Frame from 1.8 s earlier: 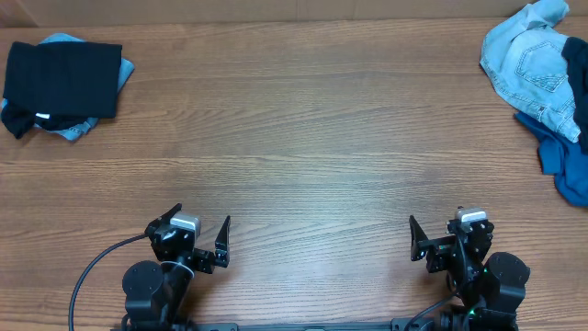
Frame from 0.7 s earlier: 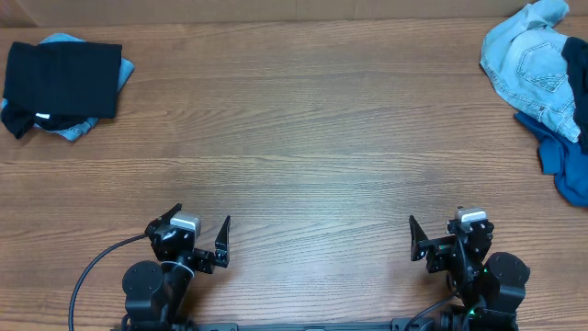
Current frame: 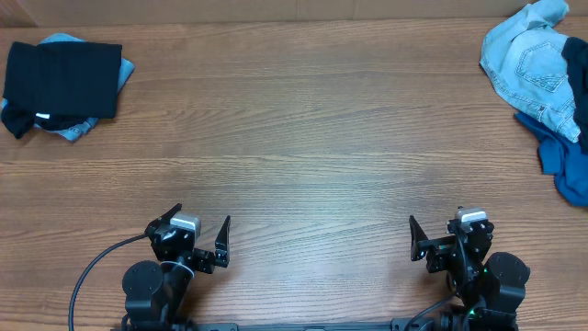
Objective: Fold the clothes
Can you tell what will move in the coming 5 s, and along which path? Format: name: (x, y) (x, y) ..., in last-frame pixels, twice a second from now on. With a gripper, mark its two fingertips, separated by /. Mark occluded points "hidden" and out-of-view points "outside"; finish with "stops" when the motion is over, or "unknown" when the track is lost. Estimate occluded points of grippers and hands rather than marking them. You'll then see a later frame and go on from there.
dark navy shirt: (580, 87) (580, 87) (580, 87) (580, 87) (580, 87) (580, 87) (580, 87) (580, 82) (534, 82) (429, 87) (354, 115)
robot's right gripper: (410, 217)/(456, 209) (393, 219)/(434, 201) (406, 180)/(442, 174) (427, 97)/(460, 102) (578, 63)/outside outside outside outside outside (454, 25)/(454, 25) (357, 59)/(357, 59)

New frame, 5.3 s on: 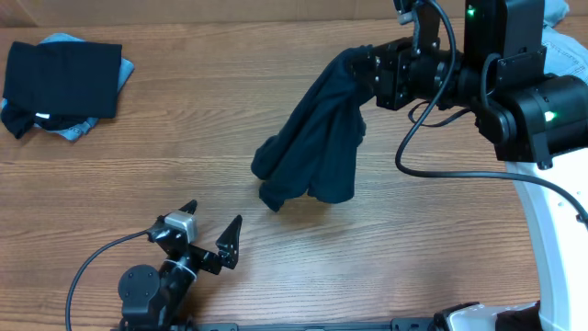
dark navy shirt: (317, 136) (312, 118) (308, 99) (328, 79) (338, 79) (340, 73) (338, 69) (337, 69) (336, 75) (327, 92) (328, 101)
robot's left gripper: (196, 203)/(238, 213) (176, 160)/(222, 158) (215, 140)/(249, 131) (246, 123)/(272, 122) (292, 131)/(321, 158) (268, 121)/(309, 154) (281, 122)/(313, 148) (289, 117)/(308, 133) (280, 118)/(280, 118) (250, 102)/(250, 102) (208, 87)/(208, 87)
robot's right gripper: (345, 66)/(346, 66) (343, 66)/(343, 65) (326, 16)/(326, 16) outside outside outside outside outside outside (373, 33)/(373, 33) (421, 63)/(421, 63)

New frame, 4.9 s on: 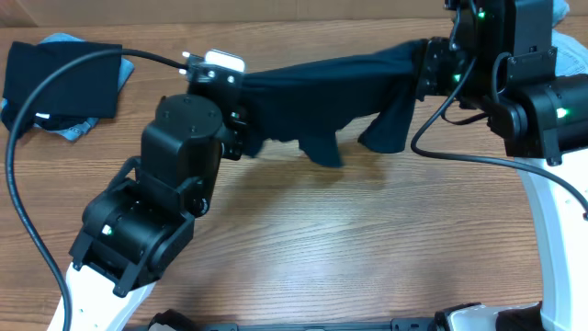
dark navy shirt: (329, 99) (323, 108) (278, 119) (168, 154) (253, 129) (188, 120) (206, 127) (201, 123) (199, 120) (209, 121) (224, 121)
robot's left gripper: (213, 88)/(213, 88) (198, 84)/(198, 84) (176, 56)/(176, 56) (161, 46)/(161, 46) (153, 16)/(153, 16) outside outside outside outside outside outside
robot's right gripper: (417, 59)/(417, 59) (421, 73)/(422, 73) (421, 73)/(431, 71) (383, 87)/(414, 81) (318, 148)/(346, 131) (265, 191)/(285, 165) (235, 163)/(257, 144) (217, 167)/(241, 147) (202, 163)/(226, 147) (236, 152)/(240, 149) (271, 123)/(271, 123)

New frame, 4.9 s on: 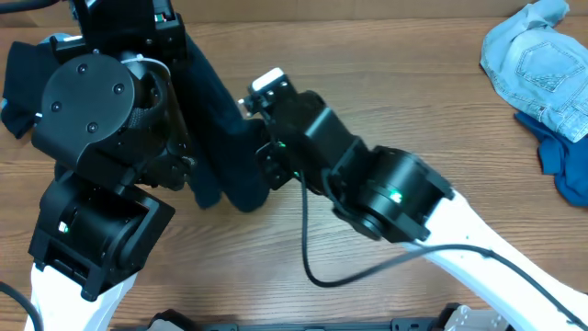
dark navy shirt: (217, 127) (251, 95) (276, 86) (299, 84) (312, 79) (312, 80) (312, 81) (308, 83) (291, 88) (287, 93) (303, 97)
robot's left gripper: outside outside outside (144, 2)/(145, 2) (148, 20)/(149, 20) (169, 25)/(169, 25) (170, 25)/(173, 25) (165, 24)/(175, 26) (100, 19)/(173, 21) (85, 34)/(178, 38) (111, 41)/(199, 53)
robot's right gripper: (262, 130)/(262, 130) (358, 74)/(358, 74) (414, 25)/(414, 25) (438, 13)/(438, 13) (453, 6)/(453, 6) outside outside outside outside outside outside

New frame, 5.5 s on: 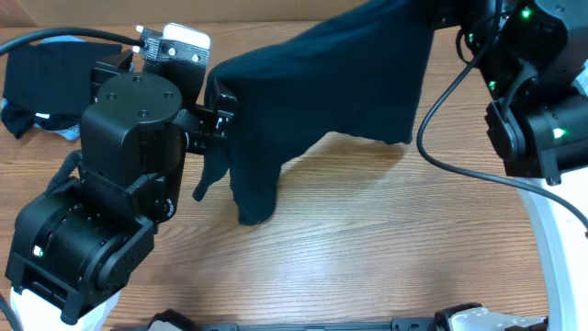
dark navy shirt: (320, 101) (325, 101) (380, 103) (380, 90) (355, 119) (339, 145) (331, 154) (333, 148) (331, 151) (322, 149) (288, 128)
robot's left gripper: (132, 64)/(212, 84) (175, 78)/(216, 92) (236, 98)/(285, 133) (232, 75)/(291, 121) (213, 63)/(276, 105) (202, 83)/(260, 118) (233, 98)/(278, 136) (255, 96)/(292, 138) (278, 107)/(291, 125) (273, 93)/(273, 93) (233, 47)/(233, 47)
robot's right gripper: outside outside outside outside (351, 52)/(351, 52) (288, 100)/(288, 100) (291, 94)/(291, 94) (304, 103)/(304, 103) (302, 112)/(302, 112) (311, 102)/(313, 98) (326, 98)/(339, 86)

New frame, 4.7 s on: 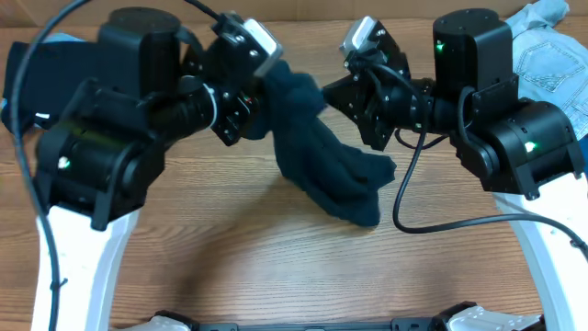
dark navy shirt: (317, 147) (268, 115) (233, 102) (230, 87) (173, 87) (170, 97) (192, 76) (199, 78) (217, 78) (217, 80) (212, 83)
robot's left gripper: (263, 80)/(263, 81) (211, 13)/(212, 13) outside outside outside outside outside outside outside outside outside
robot's right gripper: (322, 97)/(323, 96) (321, 110)/(343, 94) (303, 119)/(327, 101) (255, 133)/(288, 113) (217, 140)/(252, 124) (173, 176)/(207, 151) (176, 168)/(212, 144) (172, 151)/(211, 131) (160, 155)/(200, 134) (178, 138)/(211, 128) (203, 134)/(204, 134)

